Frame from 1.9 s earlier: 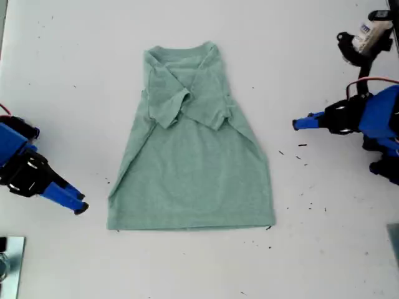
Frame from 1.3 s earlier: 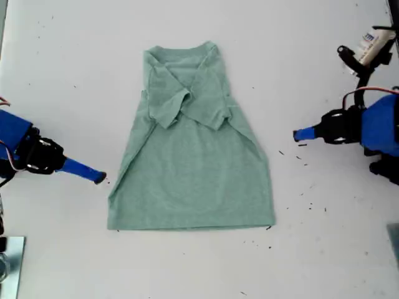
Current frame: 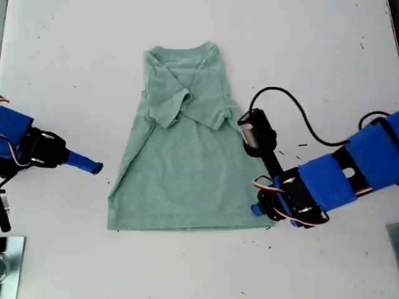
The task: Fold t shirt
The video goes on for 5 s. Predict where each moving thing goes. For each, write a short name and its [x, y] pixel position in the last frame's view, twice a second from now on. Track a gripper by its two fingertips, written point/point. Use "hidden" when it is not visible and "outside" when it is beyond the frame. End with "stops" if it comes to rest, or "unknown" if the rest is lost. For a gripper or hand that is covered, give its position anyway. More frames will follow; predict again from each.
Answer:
green t-shirt: [190, 149] [195, 152] [198, 154] [194, 153] [190, 151] [189, 151] [189, 151] [189, 151] [188, 151] [184, 150] [181, 149]
robot's left gripper: [97, 169]/[97, 169] [96, 172]/[96, 172] [95, 173]/[95, 173] [94, 175]/[94, 175] [94, 175]/[94, 175] [95, 174]/[96, 174] [98, 168]/[98, 168] [85, 174]/[85, 174] [106, 198]/[124, 198] [125, 204]/[144, 207] [116, 201]/[116, 201]
robot's right gripper: [283, 194]/[263, 203] [279, 199]/[279, 199] [275, 202]/[274, 203] [211, 201]/[211, 202] [220, 210]/[208, 223] [266, 180]/[252, 193] [313, 141]/[311, 142] [308, 138]/[307, 139] [305, 137]/[303, 137] stops

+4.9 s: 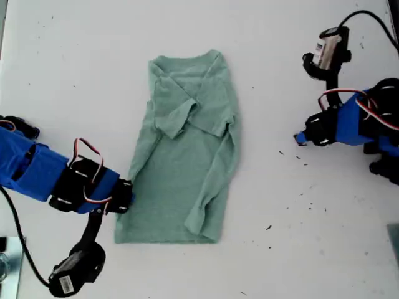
green t-shirt: [181, 149] [183, 149] [184, 148] [185, 148] [185, 148] [185, 149] [185, 150] [185, 151] [184, 141] [183, 128] [180, 112]
robot's left gripper: [127, 205]/[128, 206] [135, 195]/[135, 195] [186, 205]/[202, 211] [131, 164]/[140, 165] [91, 175]/[92, 175] [135, 206]/[155, 214] [152, 212]/[170, 221] [175, 228]/[176, 228] [190, 246]/[190, 246] [189, 208]/[189, 208] [181, 111]/[193, 113]
robot's right gripper: [305, 137]/[303, 138] [305, 137]/[303, 138] [305, 137]/[304, 137] [305, 137]/[304, 138] [296, 146]/[292, 147] [229, 205]/[204, 221] [206, 222]/[184, 237] [207, 227]/[205, 228] [223, 246]/[222, 248] [213, 187]/[211, 188] [197, 95]/[185, 100]

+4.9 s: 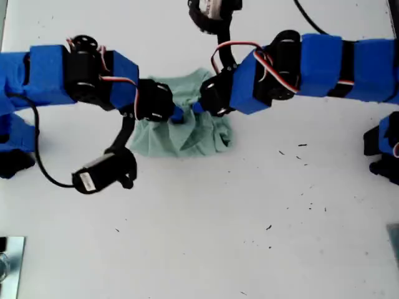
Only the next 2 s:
green t-shirt: [182, 118] [176, 97] stops
robot's left gripper: [185, 120]/[186, 120] [109, 36]/[123, 24] [97, 78]/[102, 72] [109, 128]/[113, 125] [109, 130]/[113, 126]
robot's right gripper: [195, 104]/[193, 106] [266, 29]/[233, 21] [314, 72]/[296, 67] [310, 116]/[298, 112] [310, 115]/[299, 118]

